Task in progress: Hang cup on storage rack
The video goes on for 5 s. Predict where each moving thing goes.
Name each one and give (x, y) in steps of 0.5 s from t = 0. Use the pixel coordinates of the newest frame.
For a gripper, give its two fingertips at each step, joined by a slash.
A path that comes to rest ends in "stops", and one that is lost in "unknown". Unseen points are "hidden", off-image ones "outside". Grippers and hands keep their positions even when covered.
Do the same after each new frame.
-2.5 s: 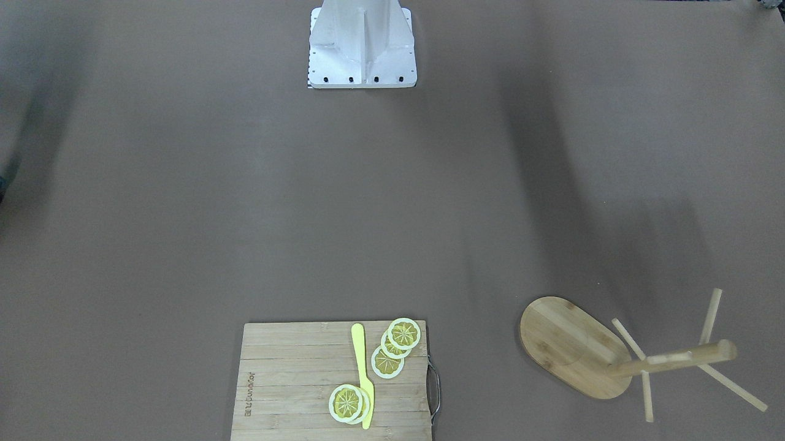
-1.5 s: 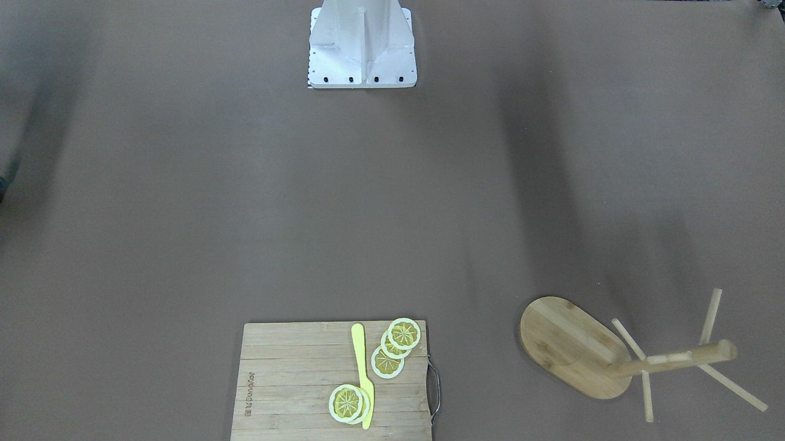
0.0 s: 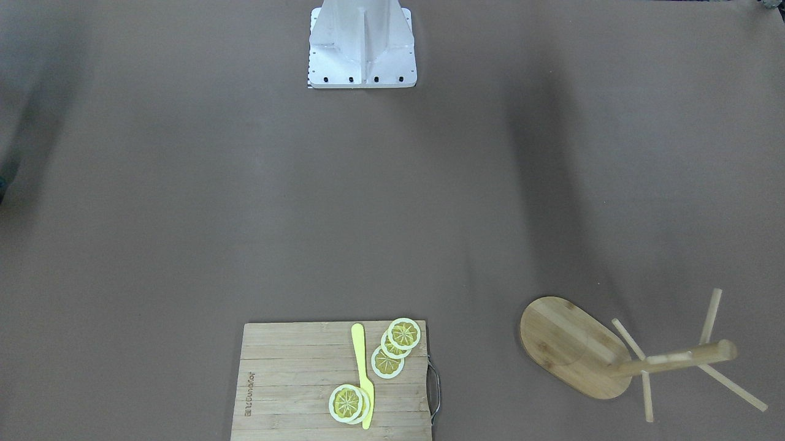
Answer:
blue mug with yellow interior: hidden hidden hidden hidden hidden (1, 208) (9, 232) (54, 240) (134, 231) (203, 225) (270, 220)
robot's right gripper: outside outside outside outside outside outside outside (10, 243)/(9, 242) (104, 222)/(103, 221) (201, 203)/(200, 202) (263, 184)/(262, 183)

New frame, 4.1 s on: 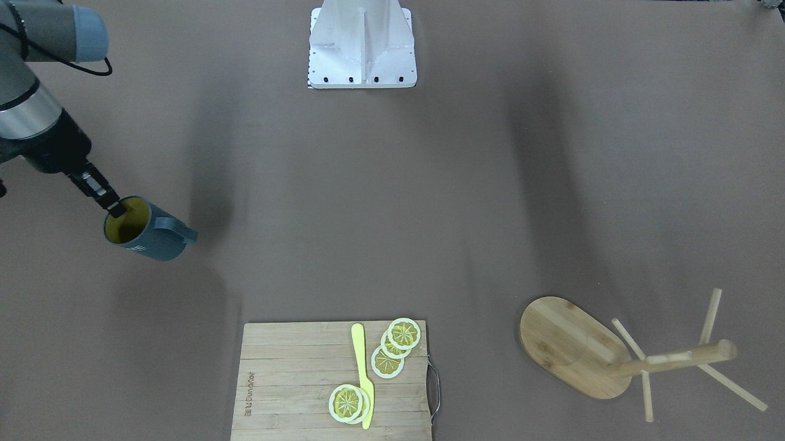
blue mug with yellow interior: (148, 229) (215, 224) (282, 219) (335, 216) (349, 216) (364, 217) (374, 216) stops
robot's left gripper: outside outside outside outside outside outside outside outside outside outside/(773, 101) (763, 146)/(720, 109)
robot's right gripper: (125, 217)/(124, 216) (213, 200)/(213, 198) (275, 183)/(275, 182) (330, 195)/(329, 193) (353, 198)/(353, 196) (361, 193)/(360, 192) (363, 191)/(363, 189) (368, 196)/(361, 184) (350, 209)/(325, 177) (268, 209)/(232, 180) (171, 228)/(125, 207)

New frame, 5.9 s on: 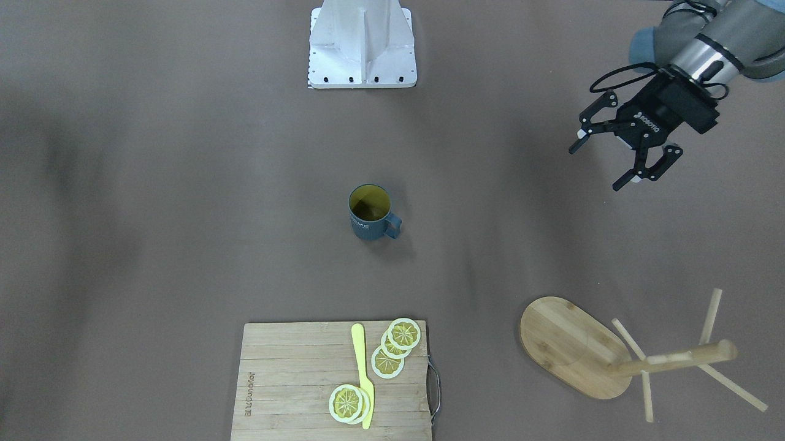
robot's left gripper: (613, 187)/(573, 154) (533, 198)/(496, 167) (476, 217)/(441, 188) (455, 239)/(423, 211) (441, 238)/(410, 211) (437, 235)/(406, 210) (430, 239)/(400, 215) (423, 242)/(397, 220) (418, 243)/(395, 224) (414, 245)/(392, 227) (410, 244)/(394, 230)

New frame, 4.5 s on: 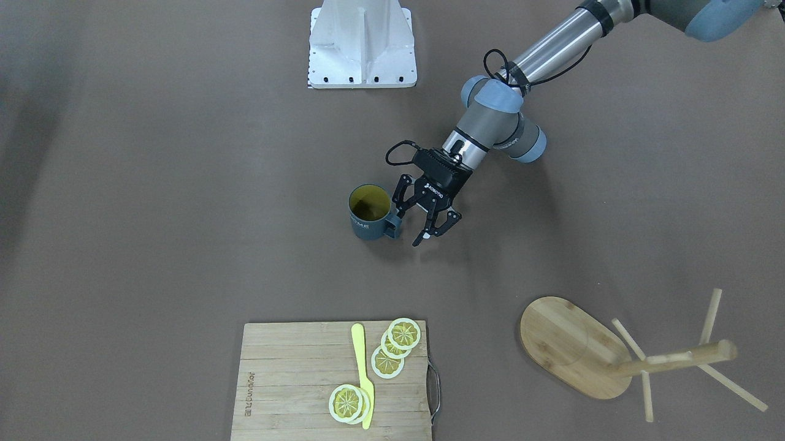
blue mug with yellow interior: (373, 212) (372, 212) (372, 212) (371, 211) (370, 210) (361, 206) (355, 204) (362, 213) (429, 265) (497, 318) (546, 345)
robot's left gripper: (414, 245)/(392, 227) (410, 244)/(394, 230) (404, 243)/(389, 230) (400, 243)/(390, 234) (394, 238)/(391, 236) (380, 233)/(379, 231) (364, 218)/(363, 217) (359, 214)/(357, 214) (390, 247)/(390, 247) (451, 303)/(452, 304) (512, 347)/(514, 348)

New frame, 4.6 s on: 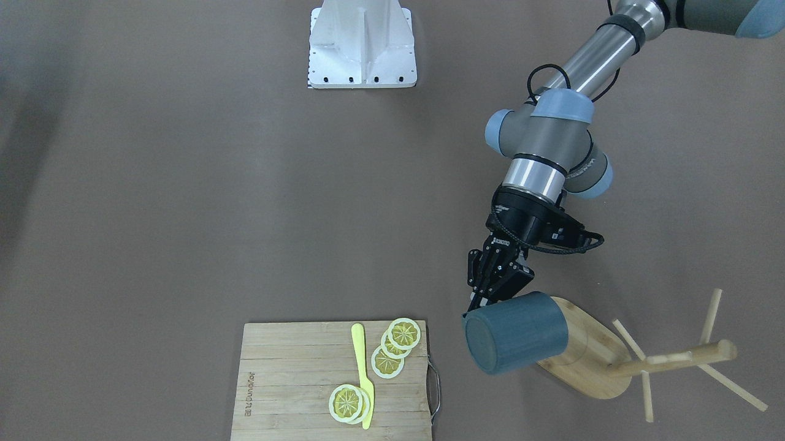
blue mug with yellow interior: (515, 332) (558, 350) (599, 366) (626, 368) (649, 368) (648, 367) (647, 365) (647, 364) (649, 363) (648, 360) (642, 351)
robot's left gripper: (471, 320)/(472, 321) (519, 351)/(522, 352) (544, 352)/(547, 354) (572, 353)/(574, 355) (596, 353)/(599, 354) (600, 353)/(602, 354) (596, 352)/(599, 354) (580, 344)/(597, 354) (570, 328)/(613, 349) (567, 317)/(608, 335) (560, 308)/(600, 325)

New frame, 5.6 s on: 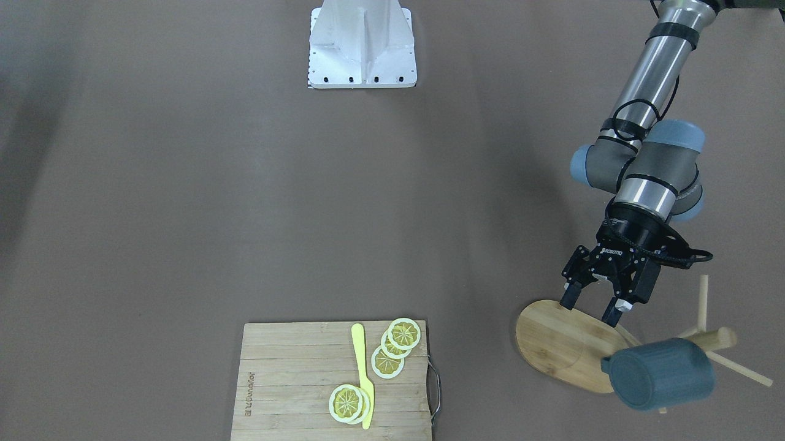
blue mug with yellow interior: (660, 374) (653, 365) (646, 358) (647, 359) (647, 359) (648, 361) stops
robot's left gripper: (566, 308)/(605, 323) (572, 312)/(613, 326) (572, 293)/(616, 303) (573, 248)/(610, 248) (571, 169)/(580, 149) (597, 158)/(584, 129) (637, 164)/(604, 138) (700, 172)/(652, 153) (780, 171)/(723, 156) outside/(763, 139) outside/(766, 112)

